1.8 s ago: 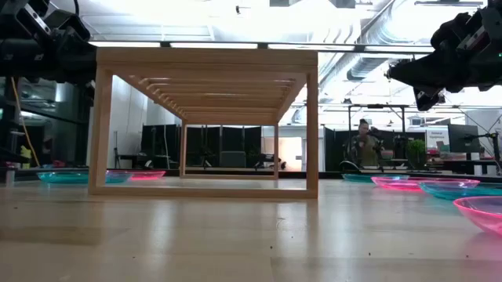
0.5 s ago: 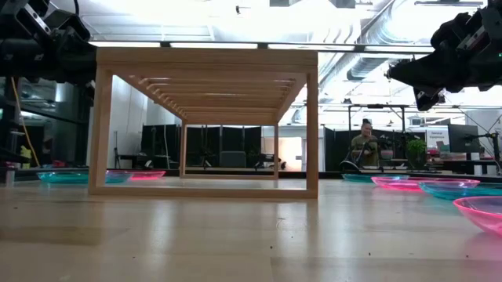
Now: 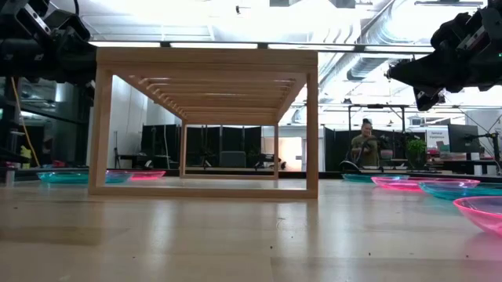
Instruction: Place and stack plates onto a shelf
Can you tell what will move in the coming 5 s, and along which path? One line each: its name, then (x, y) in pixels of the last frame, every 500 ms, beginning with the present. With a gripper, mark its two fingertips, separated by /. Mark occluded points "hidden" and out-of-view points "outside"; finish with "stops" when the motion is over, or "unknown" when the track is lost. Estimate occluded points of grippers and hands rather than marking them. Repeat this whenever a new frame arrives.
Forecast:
teal plastic plate: (375, 178) (375, 178) (375, 178) (375, 178) (375, 178) (374, 178) (369, 177) (365, 176) (348, 119) (323, 49) hidden
robot's right gripper: (392, 73)/(392, 73) (392, 73)/(392, 73) (392, 72)/(392, 72) (400, 32)/(400, 32) (403, 125)/(423, 134) (395, 160)/(412, 170) (395, 178)/(406, 183) (394, 177)/(394, 177) (377, 103)/(377, 103) (308, 55)/(308, 55) (262, 82)/(262, 82)

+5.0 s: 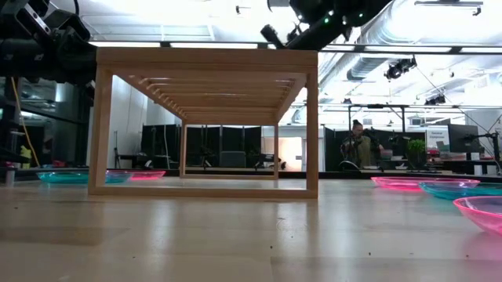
pink plastic plate: (132, 175) (132, 175) (132, 175) (132, 175) (132, 175) (132, 175) (132, 175) (132, 175) (132, 175) (134, 171) (126, 146)
robot's left gripper: (119, 47)/(119, 47) (119, 47)/(119, 47) (119, 47)/(119, 47) (124, 17)/(124, 17) (132, 51)/(139, 42) (110, 120)/(125, 114) (77, 154)/(95, 148) (88, 165)/(104, 159) (93, 169)/(106, 165) (104, 161)/(104, 161) (90, 133)/(90, 133)
robot's right gripper: (262, 82)/(262, 82) (260, 103)/(260, 103) (256, 98)/(263, 105) (277, 33)/(284, 48) (293, 11)/(301, 27) (297, 23)/(306, 38) (301, 32)/(311, 46) (301, 32)/(311, 46) (302, 34)/(312, 47) (301, 33)/(312, 47) (299, 29)/(309, 43)

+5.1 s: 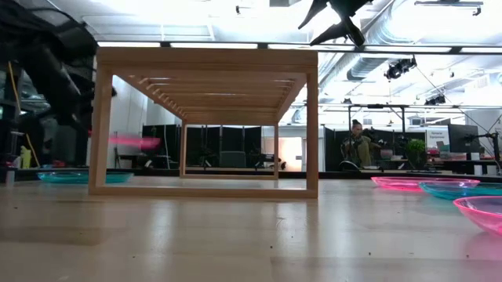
pink plastic plate: (124, 140) (145, 38) (216, 19) hidden hidden hidden hidden hidden hidden hidden hidden
robot's left gripper: (90, 125)/(90, 125) (123, 38)/(123, 38) (191, 23)/(191, 23) (195, 59)/(195, 59) (196, 73)/(196, 73) (196, 75)/(196, 75) (188, 68)/(193, 64) (166, 37)/(174, 28) (135, 62)/(143, 59) (101, 123)/(107, 122) (107, 154)/(110, 154)

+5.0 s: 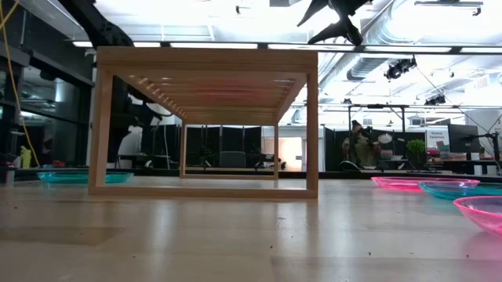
teal plastic plate: (85, 177) (89, 172) (98, 175) (106, 170) hidden hidden hidden hidden hidden hidden hidden
robot's left gripper: (107, 154)/(110, 154) (108, 167)/(110, 168) (106, 169)/(107, 169) (106, 153)/(106, 153) (111, 122)/(111, 122) (129, 80)/(129, 80) (166, 47)/(166, 47) (211, 49)/(211, 49) (209, 69)/(209, 69) (204, 73)/(204, 73) (203, 73)/(209, 71)

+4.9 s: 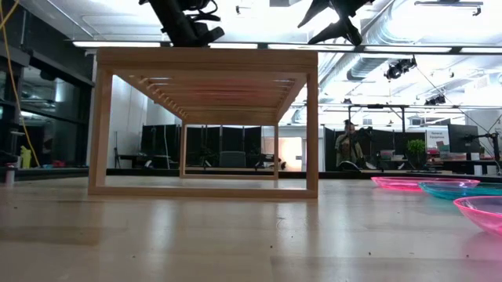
pink plastic plate: (425, 183) (425, 183) (425, 183) (425, 183) (425, 183) (425, 183) (425, 183) (421, 183) (417, 183) (400, 181) (391, 182)
robot's left gripper: (203, 73)/(207, 72) (203, 62)/(211, 58) (207, 2)/outside outside stops
robot's right gripper: (299, 28)/(308, 42) (299, 28)/(308, 43) (305, 36)/(315, 50) (343, 72)/(356, 82) (441, 152)/(470, 157) (444, 170)/(477, 173) (453, 175)/(489, 178) (445, 187)/(479, 191) (464, 187)/(468, 187) (444, 164)/(444, 164) (410, 89)/(410, 89)

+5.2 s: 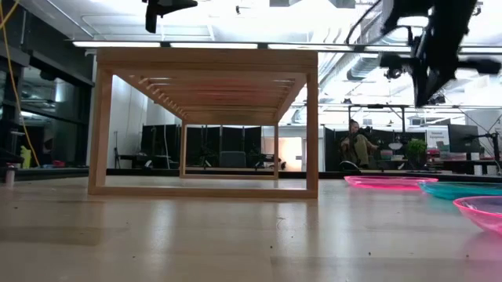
pink plastic plate: (391, 183) (391, 183) (389, 183) (379, 164) (356, 117) (332, 70) hidden hidden hidden hidden hidden
robot's right gripper: (417, 109)/(417, 109) (433, 171)/(448, 174) (418, 183)/(440, 194) (437, 191)/(438, 191) (413, 149)/(413, 149) (384, 73)/(384, 73) (294, 51)/(294, 51) (266, 61)/(266, 61) (269, 64)/(269, 64) (269, 65)/(269, 65) (261, 54)/(266, 60)

